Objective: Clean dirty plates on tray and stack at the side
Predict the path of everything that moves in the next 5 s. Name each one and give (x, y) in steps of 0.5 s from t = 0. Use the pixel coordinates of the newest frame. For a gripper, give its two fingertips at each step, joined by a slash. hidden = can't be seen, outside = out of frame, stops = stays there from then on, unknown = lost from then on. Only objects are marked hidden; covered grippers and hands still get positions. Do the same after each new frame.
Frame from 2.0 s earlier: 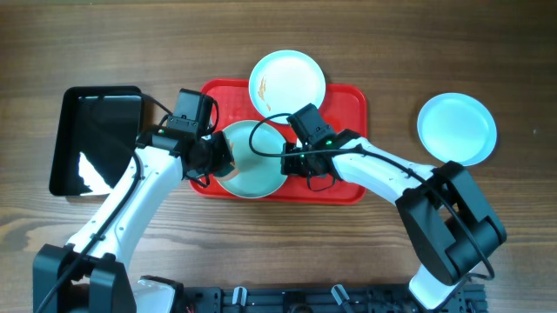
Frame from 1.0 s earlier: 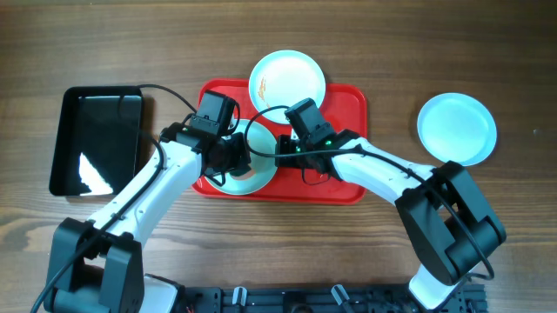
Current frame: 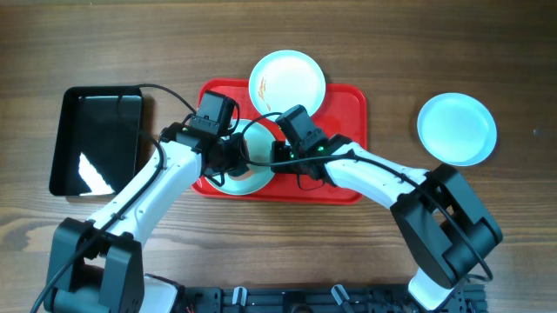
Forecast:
pale green plate: (239, 157) (239, 158) (239, 158) (244, 158) (254, 158) stops
orange sponge: (239, 163) (239, 163) (239, 163) (240, 163) (246, 160) (255, 168) (244, 166) (243, 162) (244, 157) (244, 151) (233, 154)
robot's left gripper: (239, 159)/(240, 159) (239, 159)/(239, 159) (240, 160)/(241, 160) (242, 160)/(242, 160) (248, 155)/(248, 155) (257, 164)/(257, 164) (237, 163)/(237, 163) (248, 148)/(248, 148) (277, 150)/(277, 150) (251, 149)/(251, 149) (228, 150)/(228, 150)
robot's right gripper: (273, 160)/(278, 160) (275, 160)/(275, 160) (275, 159)/(275, 159) (281, 160)/(281, 160) (291, 161)/(292, 161) (292, 160)/(292, 160) (292, 161)/(292, 161) (296, 158)/(296, 159) (299, 158)/(299, 159) (295, 159)/(296, 160) (294, 160)/(294, 160)

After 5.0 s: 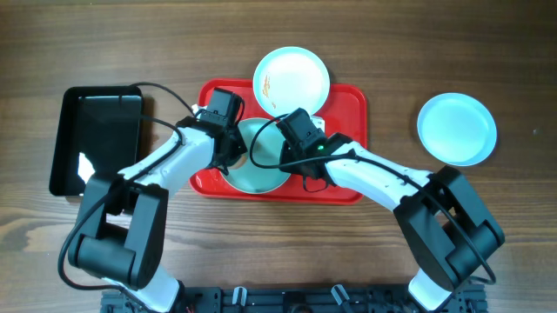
pale green plate: (256, 156) (255, 156) (256, 156) (257, 156) (257, 156) (257, 156) (252, 157) (249, 157) (256, 157) (270, 155) (302, 135)
orange sponge: (233, 154) (213, 146) (228, 145) (246, 156) (247, 166) (245, 170) (232, 170) (222, 163) (210, 147) (214, 152) (225, 161)
robot's left gripper: (228, 150)/(228, 150) (209, 139)/(209, 139) (227, 138)/(228, 138) (248, 152)/(249, 152) (248, 161)/(248, 161) (246, 165)/(246, 165) (224, 168)/(224, 168) (213, 161)/(213, 161) (190, 140)/(190, 140) (204, 147)/(205, 147) (222, 154)/(222, 154)
robot's right gripper: (294, 160)/(294, 160) (294, 161)/(294, 161) (294, 161)/(295, 161) (295, 161)/(295, 161) (295, 161)/(295, 161) (295, 161)/(295, 161) (292, 162)/(292, 162) (287, 163)/(287, 163) (294, 160)/(295, 160) (311, 150)/(311, 150) (338, 124)/(338, 123)

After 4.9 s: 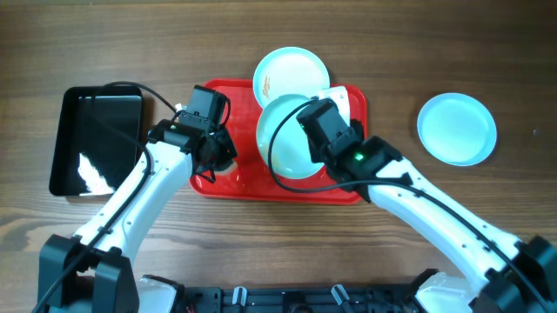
pale green plate: (297, 136) (321, 130) (300, 143) (290, 148) (279, 153) (272, 157) (271, 159) (266, 158) (244, 155) (239, 154) (238, 154)
orange sponge: (223, 160) (234, 165) (251, 163) (252, 166) (253, 169) (253, 169) (246, 165) (240, 162) (220, 153) (216, 146) (217, 146)
robot's left gripper: (220, 153)/(220, 153) (233, 158)/(233, 158) (251, 158)/(251, 158) (240, 152)/(240, 152) (250, 166)/(250, 166) (255, 164)/(255, 164) (248, 158)/(248, 158) (239, 155)/(239, 155) (209, 154)/(209, 154) (210, 136)/(211, 136) (211, 140)/(211, 140)
robot's right gripper: (333, 127)/(333, 127) (351, 115)/(351, 115) (326, 125)/(327, 124) (315, 141)/(316, 141) (312, 150)/(312, 150) (310, 150)/(310, 149) (310, 152)/(310, 152) (309, 152)/(309, 152) (309, 153)/(310, 153) (292, 145)/(302, 145) (279, 156)/(286, 156)

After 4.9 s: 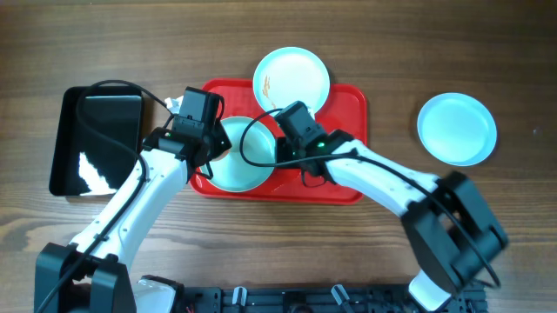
pale green plate: (239, 154) (234, 155) (232, 154) (233, 154) (235, 155) (238, 157) (251, 154) (252, 152) (250, 150) (252, 150) (259, 153)
orange sponge: (217, 146) (216, 147) (216, 148) (216, 148) (216, 149) (216, 150) (245, 161) (242, 161) (232, 158) (221, 158) (211, 163)
robot's left gripper: (211, 139)/(211, 139) (210, 141)/(211, 141) (207, 142)/(207, 142) (207, 142)/(207, 142) (207, 143)/(207, 143) (214, 145)/(214, 145) (246, 160)/(246, 160) (255, 162)/(255, 162) (224, 157)/(224, 157) (212, 142)/(212, 142) (197, 136)/(198, 136)
robot's right gripper: (282, 153)/(289, 153) (272, 155)/(280, 155) (265, 145)/(282, 145) (258, 142)/(275, 142) (269, 155)/(276, 155) (275, 156)/(275, 156) (290, 153)/(290, 153) (293, 152)/(293, 152) stops

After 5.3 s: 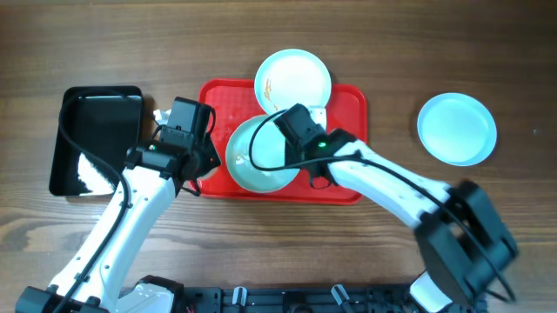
pale green plate: (264, 154) (302, 126) (323, 107) (324, 99) (325, 102) (320, 112) (349, 107) (391, 85) (451, 96) (475, 114) (470, 122)
orange sponge: (205, 165) (213, 172) (218, 171) (220, 170) (220, 171) (220, 172) (220, 172) (220, 172) (222, 168) (225, 163) (228, 163)
robot's left gripper: (198, 159)/(198, 159) (210, 166)/(210, 166) (217, 164)/(217, 164) (218, 164)/(219, 164) (218, 164)/(219, 164) (218, 168)/(218, 167) (218, 166)/(219, 166) (218, 166)/(219, 166) (219, 166)/(219, 166) (225, 161)/(225, 161) (226, 161)/(226, 161)
robot's right gripper: (304, 147)/(305, 147) (338, 109)/(338, 108) (356, 93)/(356, 92) (340, 84)/(340, 84) (343, 87)/(344, 87) (334, 102)/(334, 102) (374, 98)/(374, 97) (439, 92)/(440, 92) (492, 130)/(493, 130) (502, 146)/(503, 146) (500, 149)/(501, 150)

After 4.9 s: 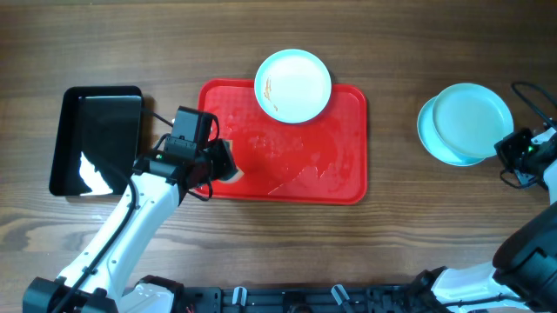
pale green plate: (473, 120) (458, 128) stops
pale plate with orange smear: (292, 86) (292, 86) (292, 86) (292, 86) (292, 86) (292, 86) (291, 93) (288, 110) (282, 126) (263, 136) (259, 138)
robot's right gripper: (500, 149)/(500, 150) (497, 148)/(498, 150) (449, 108)/(454, 125) (322, 108)/(350, 114) (326, 93)/(344, 98) (322, 92)/(338, 96) (324, 96)/(333, 98) (326, 109)/(326, 109) (317, 139)/(317, 139) (294, 149)/(304, 153) (274, 123)/(301, 131)

